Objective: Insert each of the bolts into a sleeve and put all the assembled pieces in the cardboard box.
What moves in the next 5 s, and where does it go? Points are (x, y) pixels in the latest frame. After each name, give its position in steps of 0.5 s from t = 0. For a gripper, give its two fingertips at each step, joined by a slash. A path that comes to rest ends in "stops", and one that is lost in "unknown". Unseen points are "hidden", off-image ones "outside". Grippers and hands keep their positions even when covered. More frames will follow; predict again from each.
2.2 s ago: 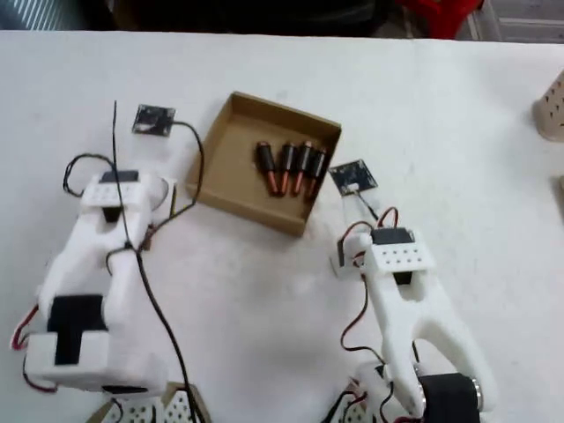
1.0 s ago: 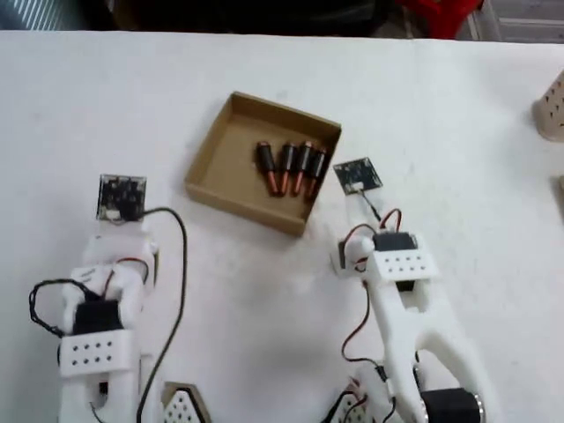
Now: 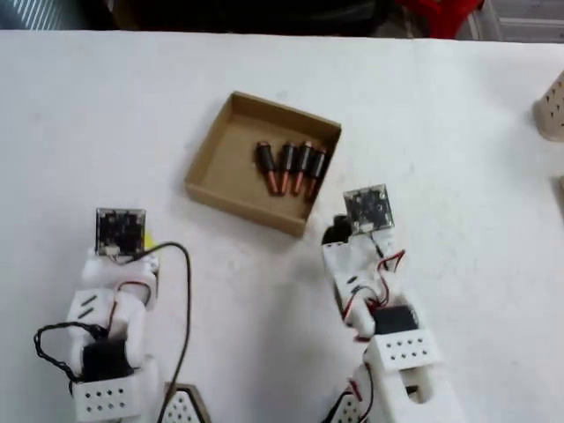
copper-coloured bolt: hidden hidden hidden hidden hidden hidden hidden hidden (110, 197) (128, 173) (174, 162)
black sleeve: (341, 226) (329, 210) (328, 195) (321, 196) (307, 208) (272, 223) (221, 254) stops
left gripper: (116, 229)/(134, 227) (116, 229)/(134, 227) (116, 229)/(134, 227) (116, 229)/(134, 227) (116, 229)/(134, 227) (116, 229)/(134, 227) (116, 229)/(134, 227) (112, 221)/(130, 219) (102, 197)/(121, 191) (120, 172)/(140, 166) (165, 161)/(185, 159)
right gripper: (330, 227)/(349, 222) (318, 208)/(338, 202) (317, 193)/(337, 187) (311, 194)/(331, 187) (297, 207)/(316, 199) (262, 225)/(280, 214) (211, 257)/(228, 242) stops

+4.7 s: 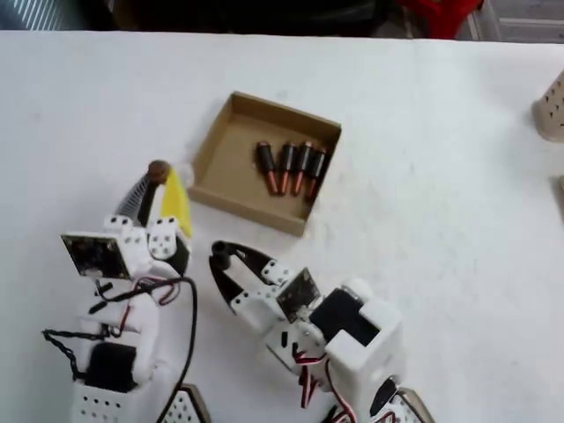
copper-coloured bolt: (158, 174) (184, 154) (216, 178) (217, 188) (211, 195) (207, 200) (205, 200) (205, 203) (202, 211) (208, 219) (211, 227)
left gripper: (149, 173)/(170, 169) (175, 152)/(196, 152) (207, 176)/(226, 177) (209, 187)/(228, 187) (202, 194)/(222, 194) (198, 199)/(218, 199) (196, 200)/(216, 198) (195, 202)/(216, 200) (193, 210)/(214, 207) (199, 218)/(219, 215) (201, 226)/(221, 225)

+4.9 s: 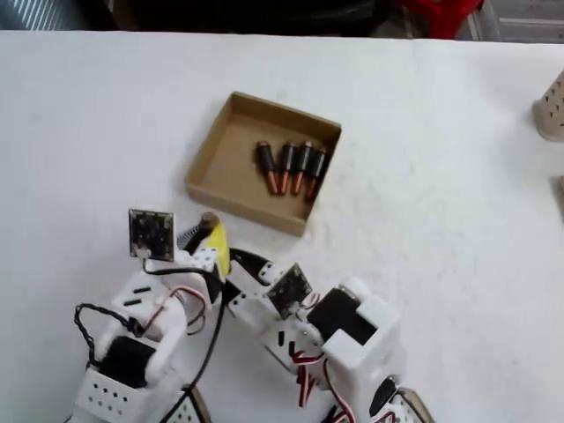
copper-coloured bolt: (210, 225) (215, 235) (219, 245) (222, 253) (222, 253) (222, 253) (222, 253) (222, 253) (242, 234) (278, 203) (304, 172)
black sleeve: hidden hidden hidden (223, 258) (223, 258) (223, 258) (223, 258) (223, 258) (242, 239) (278, 207) (304, 174)
left gripper: (200, 225)/(219, 223) (206, 234)/(225, 234) (206, 239)/(242, 245) (191, 237)/(253, 249) (144, 224)/(175, 226) (115, 222)/(128, 218) (115, 236)/(127, 233) (115, 250)/(126, 249) (119, 260)/(129, 259) (121, 264)/(131, 263) (122, 265)/(131, 264)
right gripper: (212, 263)/(229, 249) (212, 263)/(229, 249) (213, 262)/(229, 249) (213, 262)/(230, 249) (213, 262)/(231, 249) (213, 262)/(231, 249) (213, 262)/(231, 249) (213, 262)/(231, 249) (233, 240)/(252, 229) (267, 206)/(288, 199) (293, 171)/(314, 167)

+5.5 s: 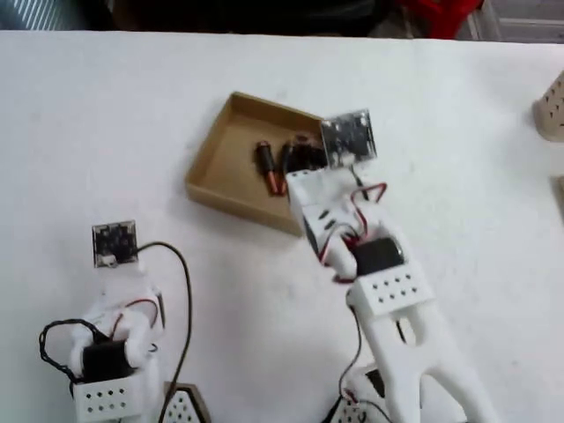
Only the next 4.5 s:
copper-coloured bolt: (302, 153) (297, 158) (293, 162) stops
black sleeve: (302, 153) hidden hidden hidden hidden (293, 157) stops
assembled bolt and sleeve: (267, 167) (267, 167) (266, 167) (258, 169) (248, 171) stops
assembled bolt and sleeve: (286, 167) (285, 167) (283, 167) (273, 168) (263, 169) stops
assembled bolt and sleeve: hidden hidden hidden (289, 167) (278, 169) stops
right gripper: (290, 148)/(311, 144) (287, 155)/(306, 151) (285, 162)/(301, 157) (284, 164)/(303, 158) (305, 167)/(326, 161) (331, 178)/(351, 174) (349, 217)/(363, 217) (350, 254)/(359, 254) (349, 286)/(357, 285) (348, 294)/(356, 293)

